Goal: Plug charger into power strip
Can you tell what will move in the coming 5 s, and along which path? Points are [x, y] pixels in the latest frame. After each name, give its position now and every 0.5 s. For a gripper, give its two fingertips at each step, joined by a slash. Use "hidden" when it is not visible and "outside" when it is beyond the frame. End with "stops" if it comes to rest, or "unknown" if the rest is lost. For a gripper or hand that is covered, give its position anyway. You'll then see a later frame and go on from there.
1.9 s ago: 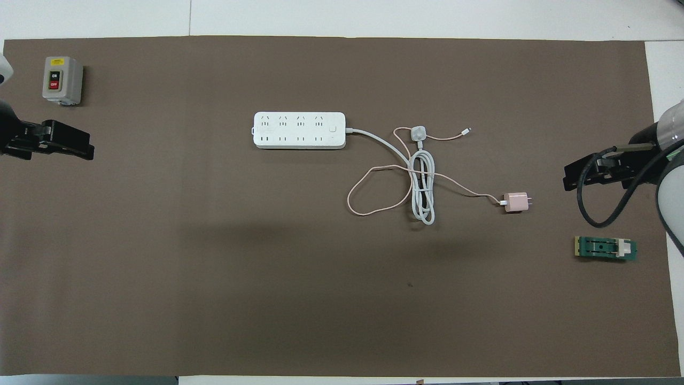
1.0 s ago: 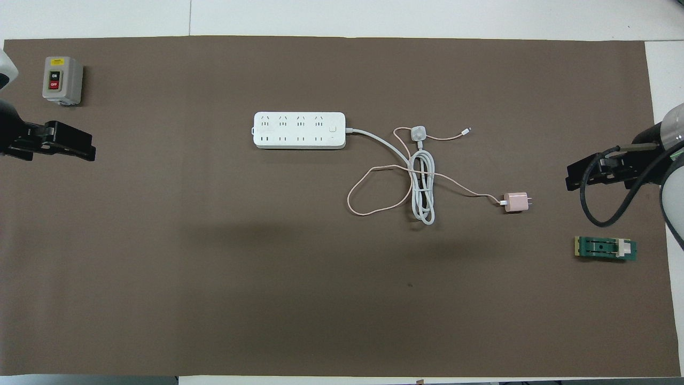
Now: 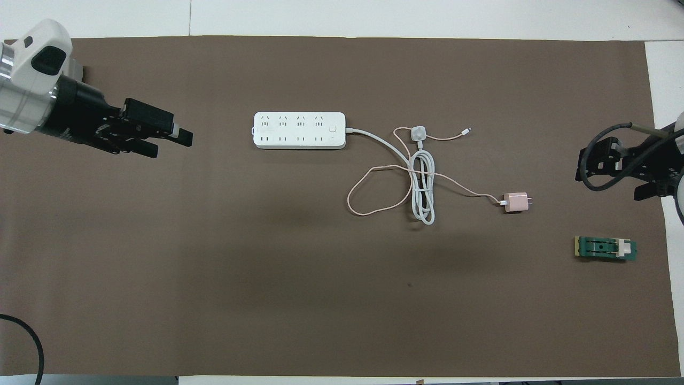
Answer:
pink charger: [516, 202] [516, 202] [516, 202] [516, 202] [516, 202] [516, 202] [516, 203] [505, 192] [477, 173] [379, 164] [341, 168]
robot's left gripper: [187, 140]/[154, 151] [248, 111]/[234, 129] [240, 142]/[238, 151] [235, 159]/[241, 164] [247, 169]/[260, 180] [264, 172]/[275, 187] [267, 169]/[276, 184] [273, 167]/[279, 176] [284, 168]/[289, 177] stops
robot's right gripper: [635, 191]/[579, 175] [613, 206]/[573, 167] [564, 209]/[545, 168] [532, 216]/[523, 178] [526, 218]/[518, 181] [525, 219]/[517, 182] [517, 211]/[514, 193] [508, 196]/[503, 177] [461, 178]/[456, 156] [379, 174]/[377, 152] [340, 174]/[338, 152]

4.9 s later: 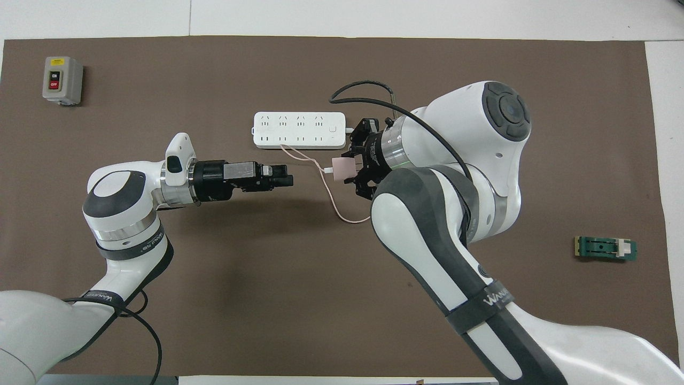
pink charger: [344, 168] [320, 171] [301, 174] [301, 174] [302, 171] [302, 171] [302, 171] [297, 166] [292, 156] [280, 154] [228, 170]
robot's left gripper: [286, 170]/[291, 179] [286, 170]/[292, 179] [284, 170]/[290, 178] [285, 170]/[290, 179] [292, 174]/[296, 182] [297, 175]/[298, 178] [297, 175]/[299, 178] [292, 171]/[293, 174] [288, 157]/[289, 160] [288, 154]/[286, 159] [226, 170]/[218, 175]
robot's right gripper: [343, 176]/[341, 154] [322, 175]/[321, 153] [304, 186]/[303, 164] [306, 185]/[305, 163] [306, 183]/[305, 161] [306, 182]/[305, 160] [306, 183]/[305, 161] [314, 189]/[313, 144] [359, 179]/[352, 134] [449, 184]/[423, 143] [518, 192]/[476, 159]

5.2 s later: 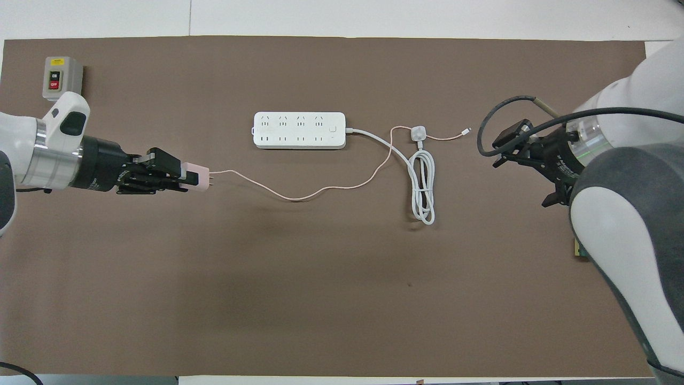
pink charger: [196, 178] [162, 192] [151, 187] [177, 176] [212, 159] [245, 146] [251, 137] [253, 128] [253, 118] [255, 121] [257, 125]
robot's left gripper: [195, 178]/[186, 184] [161, 194]/[149, 200] [153, 187]/[138, 192] [187, 173]/[171, 179] [227, 153]/[214, 163] [257, 142]/[247, 154] [254, 131]/[247, 144] [257, 121]/[251, 134] [254, 109]/[252, 122] [256, 112]/[254, 125] [257, 118]/[255, 130]
robot's right gripper: [542, 198]/[497, 163] [612, 184]/[558, 175] [628, 177]/[573, 176] [633, 170]/[578, 172] [635, 170]/[580, 172] [639, 169]/[583, 171] stops

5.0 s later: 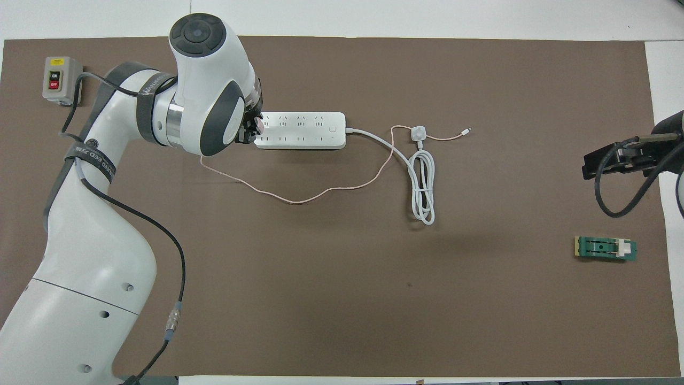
robot's left gripper: [257, 117]/[255, 130] [264, 125]/[262, 137] [266, 126]/[264, 139] [266, 127]/[264, 139] [265, 127]/[264, 140] [265, 127]/[265, 140] [266, 128]/[265, 141] [266, 129]/[266, 141] [265, 126]/[264, 141] [222, 88]/[214, 129] [131, 79]/[102, 119]

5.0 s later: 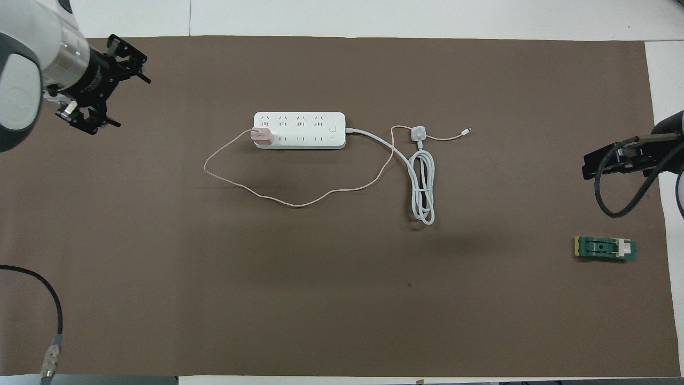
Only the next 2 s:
robot's left gripper: [131, 79]/[102, 119] [58, 98]/[10, 129] [36, 125]/outside [67, 166]/[7, 173] [87, 173]/[27, 177]

